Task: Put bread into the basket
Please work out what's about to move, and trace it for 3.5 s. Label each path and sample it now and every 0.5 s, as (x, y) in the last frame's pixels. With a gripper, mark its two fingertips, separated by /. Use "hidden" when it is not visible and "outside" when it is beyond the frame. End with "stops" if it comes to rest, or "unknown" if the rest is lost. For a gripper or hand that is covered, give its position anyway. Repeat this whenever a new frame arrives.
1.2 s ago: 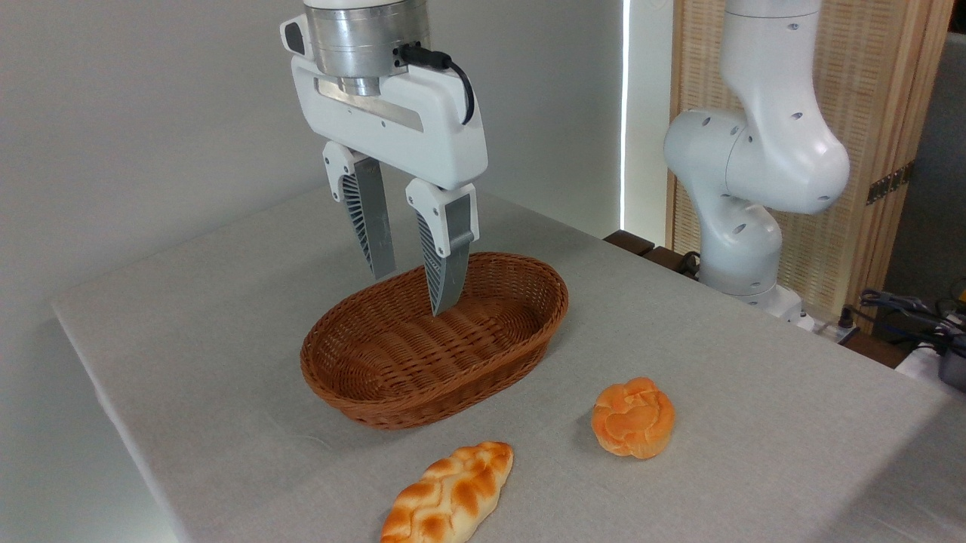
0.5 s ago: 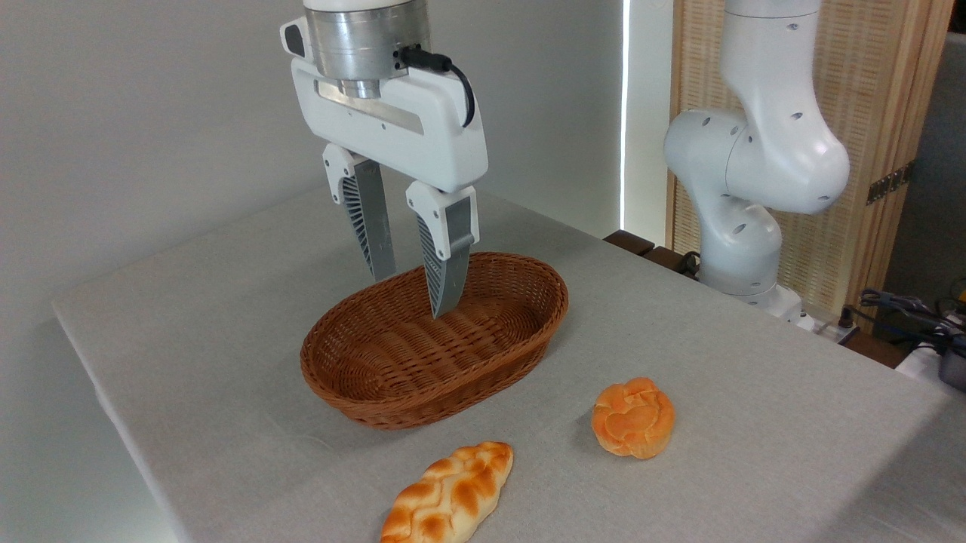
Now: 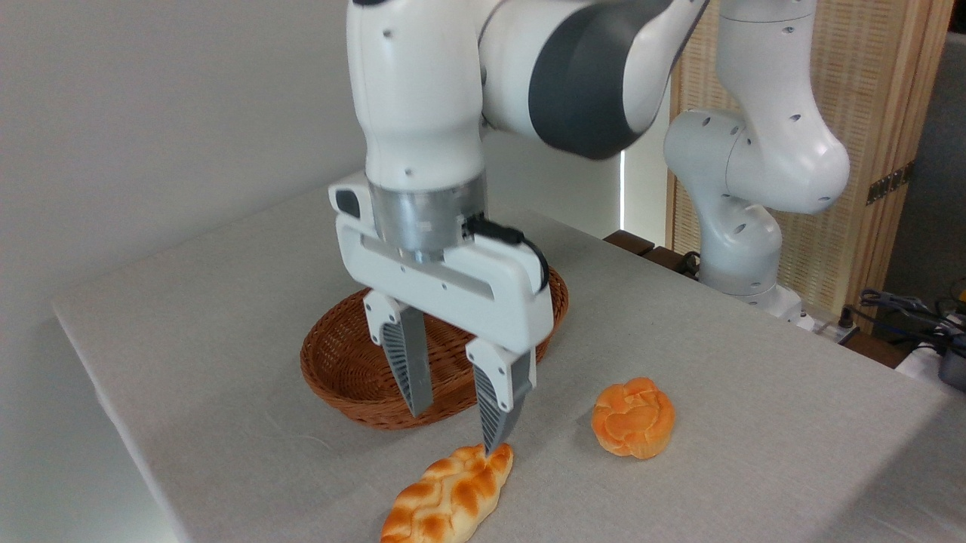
braided bread loaf: (442, 505) (442, 505) (440, 506) (439, 426) (441, 291) (411, 313) (415, 338) (424, 362)
robot gripper: (421, 415)/(492, 456) (416, 475)/(484, 511) (416, 497)/(474, 532) (419, 419)/(465, 448) (424, 287)/(457, 308) (404, 300)/(420, 328) (397, 303)/(421, 341) (385, 293)/(415, 335)

